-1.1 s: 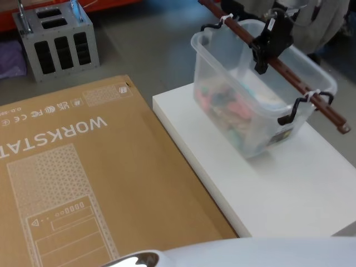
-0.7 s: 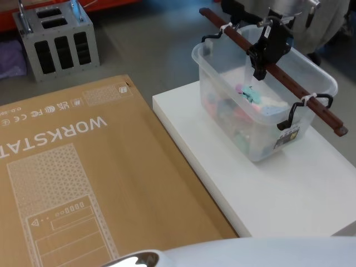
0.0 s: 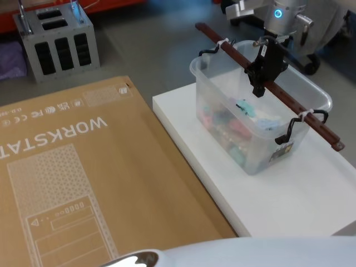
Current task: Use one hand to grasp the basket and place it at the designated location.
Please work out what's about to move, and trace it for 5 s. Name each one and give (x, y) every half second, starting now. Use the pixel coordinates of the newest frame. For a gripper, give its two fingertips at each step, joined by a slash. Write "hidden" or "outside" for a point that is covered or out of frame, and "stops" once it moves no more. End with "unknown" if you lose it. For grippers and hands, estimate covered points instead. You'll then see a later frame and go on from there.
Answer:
black robot gripper: (258, 96)/(264, 92) (258, 95)/(265, 93) (258, 95)/(265, 93) (248, 93)/(266, 88) (238, 92)/(267, 83) (239, 77)/(268, 69) (242, 63)/(271, 56) (245, 51)/(276, 43) (250, 38)/(281, 32) (251, 36)/(282, 30) (252, 35)/(283, 29)

